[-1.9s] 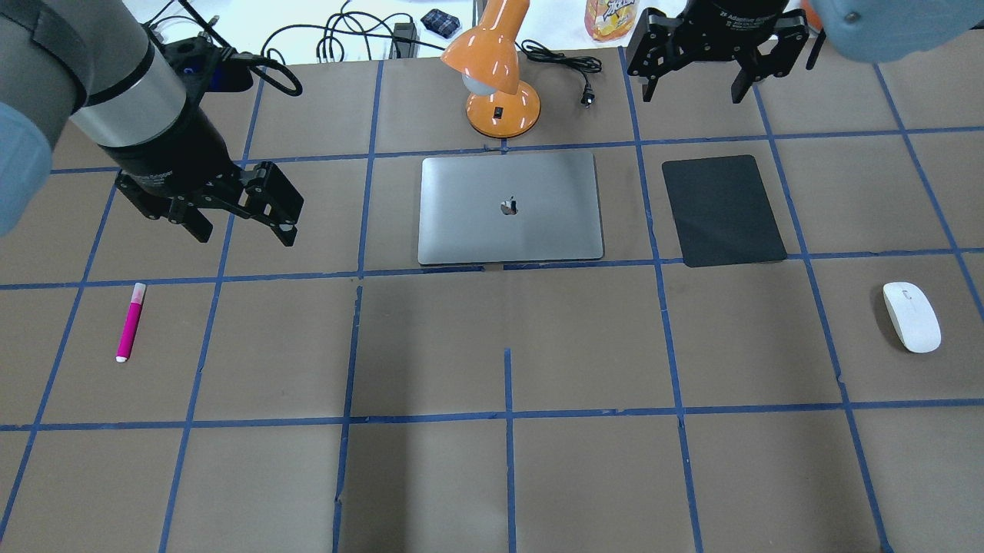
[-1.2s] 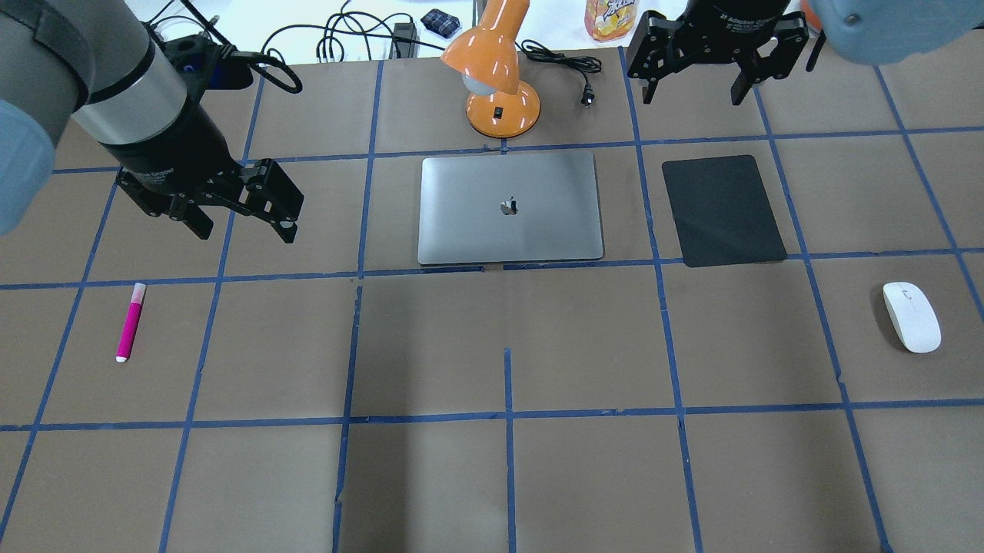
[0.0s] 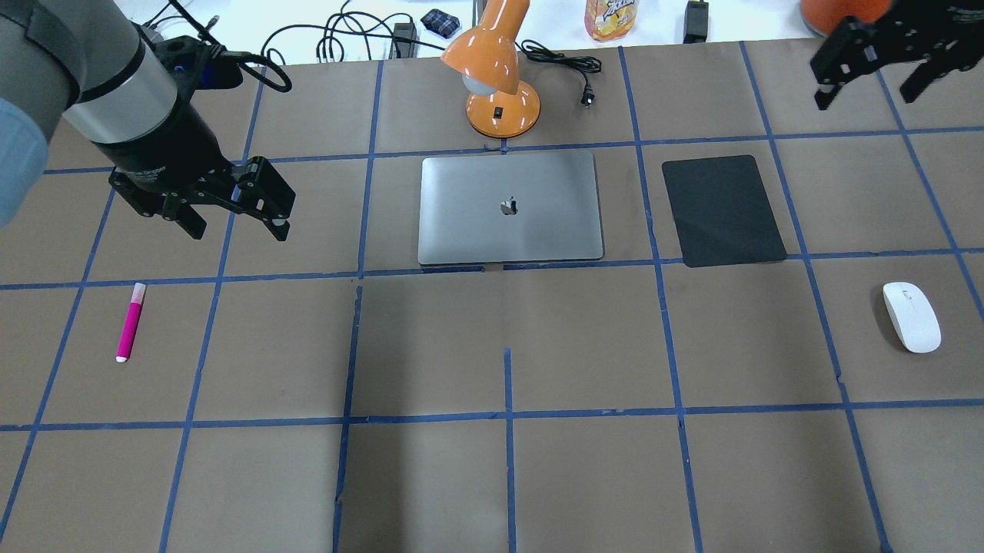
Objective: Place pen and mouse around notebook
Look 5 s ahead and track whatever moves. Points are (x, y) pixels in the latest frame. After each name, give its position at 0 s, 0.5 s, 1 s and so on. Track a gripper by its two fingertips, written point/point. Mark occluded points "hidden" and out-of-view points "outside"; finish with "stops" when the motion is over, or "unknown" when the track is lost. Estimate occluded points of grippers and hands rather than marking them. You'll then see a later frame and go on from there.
white computer mouse: (912, 316) (912, 316) (912, 316) (912, 316) (912, 316) (912, 316) (912, 314) (913, 245) (841, 180) (750, 191) (729, 197)
robot's left gripper: (206, 233)/(283, 234) (170, 240)/(244, 233) (91, 254)/(159, 236) (76, 280)/(140, 266) (81, 304)/(140, 303) (97, 312)/(151, 311) (103, 319)/(154, 315) (120, 321)/(149, 319) (126, 321)/(144, 320) stops
robot's right gripper: (819, 103)/(899, 97) (945, 181)/outside (929, 255)/outside (895, 300)/(956, 301) (891, 317)/(949, 318) (888, 323)/(940, 324) (891, 325)/(930, 325) (896, 262)/(937, 260) (818, 192)/(858, 188) (729, 199)/(765, 197) (704, 206)/(738, 205)

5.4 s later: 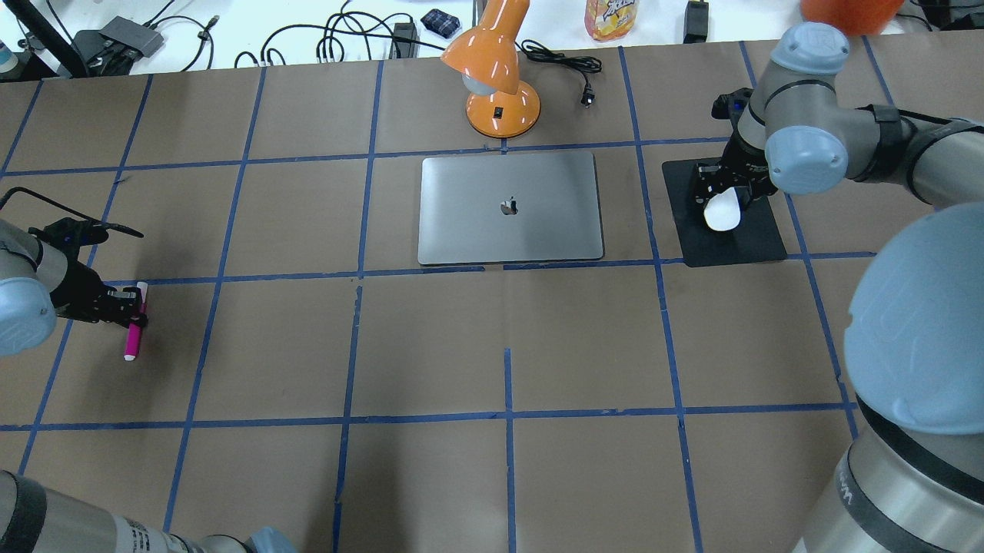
pink pen: (135, 321) (130, 311) (140, 295) (199, 275) (288, 271) (376, 279) (419, 283) (462, 286) (495, 291) (498, 299) (501, 307)
robot's left gripper: (133, 322)/(142, 321) (125, 314)/(135, 312) (134, 296)/(145, 293) (189, 278)/(199, 273) (288, 270)/(297, 262) (377, 292)/(383, 282) (429, 317)/(432, 306) (464, 311)/(466, 301) (495, 297)/(496, 286) (497, 306)/(498, 296) (500, 310)/(501, 299)
robot's right gripper: (703, 207)/(740, 206) (704, 194)/(754, 192) (733, 175)/(798, 176) (690, 136)/(774, 144) (660, 115)/(748, 123) (650, 111)/(735, 118) stops

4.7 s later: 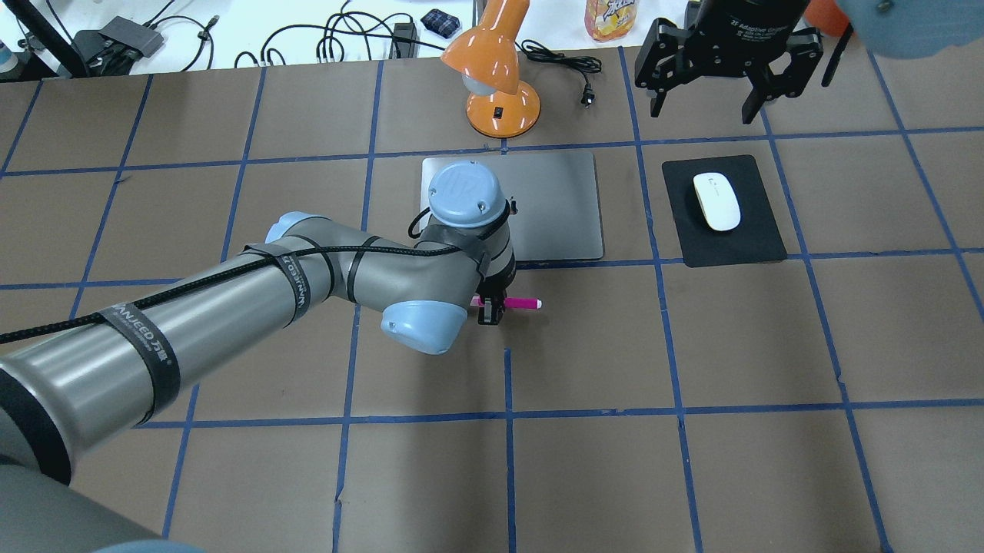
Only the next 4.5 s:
robot's left gripper: (498, 308)/(499, 298) (500, 316)/(503, 295) (481, 313)/(497, 265) (394, 280)/(433, 238) (282, 244)/(344, 213) (196, 235)/(273, 219) (186, 258)/(266, 244) (199, 262)/(278, 245) (197, 263)/(276, 254) (196, 263)/(276, 256)

